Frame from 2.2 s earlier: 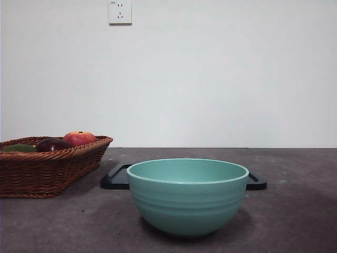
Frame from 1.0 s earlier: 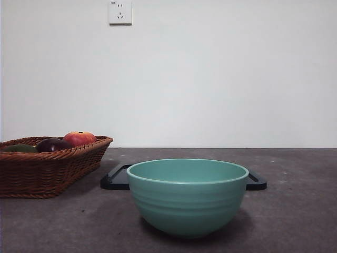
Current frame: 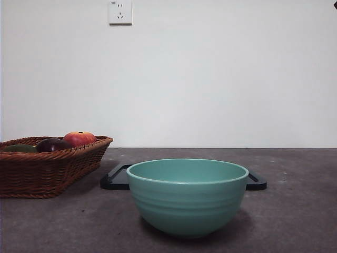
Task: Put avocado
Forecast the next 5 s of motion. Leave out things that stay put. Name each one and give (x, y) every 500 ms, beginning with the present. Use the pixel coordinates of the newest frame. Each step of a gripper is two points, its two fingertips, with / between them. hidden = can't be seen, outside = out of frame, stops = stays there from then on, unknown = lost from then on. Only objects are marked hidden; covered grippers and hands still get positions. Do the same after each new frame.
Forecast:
green avocado: (19, 159) (19, 159) (19, 159) (19, 159) (13, 157) (24, 81) (122, 85) (184, 144) (184, 178) (185, 191) (185, 191)
left gripper: outside (0, 80)/(23, 72) (0, 118)/(34, 110) (0, 167)/(49, 159) (0, 167)/(33, 162) (7, 90)/(48, 86) (105, 100)/(154, 90) (166, 158)/(217, 154) (169, 174)/(226, 169) (174, 118)/(239, 92) outside

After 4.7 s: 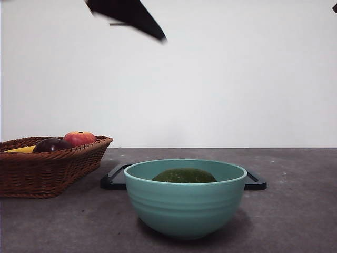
green avocado: (185, 191) (185, 191) (185, 191) (185, 191) (185, 191) hidden (177, 140) (175, 156) stops
teal bowl: (185, 198) (185, 198) (185, 198) (185, 198) (185, 198) (173, 175) (176, 145) (175, 160) stops
right gripper: outside outside outside (203, 84)/(258, 113) (186, 172)/(235, 177) (202, 167)/(208, 168) (199, 135)/(203, 136) (188, 149)/(211, 155) (217, 61)/(260, 69) outside outside

